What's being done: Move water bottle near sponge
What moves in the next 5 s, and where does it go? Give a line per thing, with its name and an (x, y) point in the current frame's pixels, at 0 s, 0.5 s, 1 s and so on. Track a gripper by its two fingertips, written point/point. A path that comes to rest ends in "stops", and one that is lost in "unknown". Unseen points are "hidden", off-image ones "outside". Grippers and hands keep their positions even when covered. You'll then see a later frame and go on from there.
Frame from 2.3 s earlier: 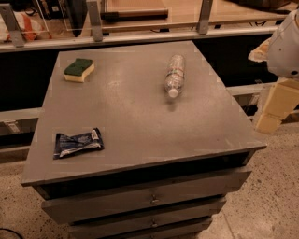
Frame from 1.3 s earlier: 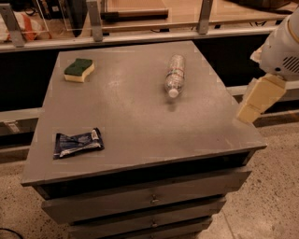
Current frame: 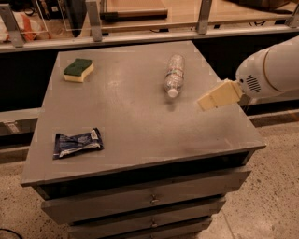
robot gripper with yellow fingers: (197, 106)/(249, 65) (192, 104)/(253, 67) (189, 103)/(254, 68) (188, 102)/(254, 68) (191, 99)/(258, 68) (201, 91)/(269, 63) (205, 74)/(271, 55) (195, 62)/(257, 50) (178, 60)/(237, 51) (161, 62)/(218, 54) (151, 70)/(206, 61)

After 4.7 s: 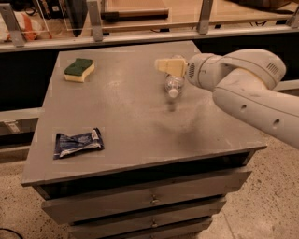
clear plastic water bottle: (175, 76) (175, 76) (175, 76) (175, 76) (168, 75) (169, 73) (172, 67) (163, 65) (150, 68) (138, 56) (134, 39)
robot gripper with yellow fingers: (156, 64)/(212, 56) (148, 73)/(203, 64) (146, 78)/(198, 69) (146, 82)/(195, 72) (153, 83)/(180, 78) (157, 81)/(180, 77) (161, 77)/(182, 73) (154, 75)/(175, 69) (144, 78)/(162, 71) (137, 68)/(152, 58) (135, 52)/(149, 38)

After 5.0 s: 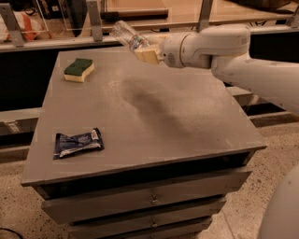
clear plastic water bottle: (134, 39) (131, 39) (125, 47) (119, 51) (114, 56) (109, 61) (106, 65) (105, 67) (108, 69) (110, 70) (113, 69)
robot gripper with yellow fingers: (135, 52)/(149, 38) (134, 51)/(147, 38) (130, 58)/(141, 44) (124, 62)/(135, 48) (119, 66)/(129, 53) (115, 71)/(124, 58) (112, 74)/(121, 61) (109, 77)/(121, 61) (108, 82)/(125, 59) (107, 87)/(129, 56) (107, 88)/(134, 54)

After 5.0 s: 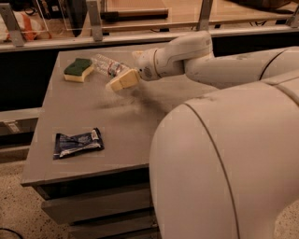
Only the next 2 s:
robot gripper with yellow fingers: (107, 88)/(134, 54) (109, 86)/(136, 53) (114, 83)/(144, 49) (128, 82)/(162, 48) (141, 82)/(181, 50)

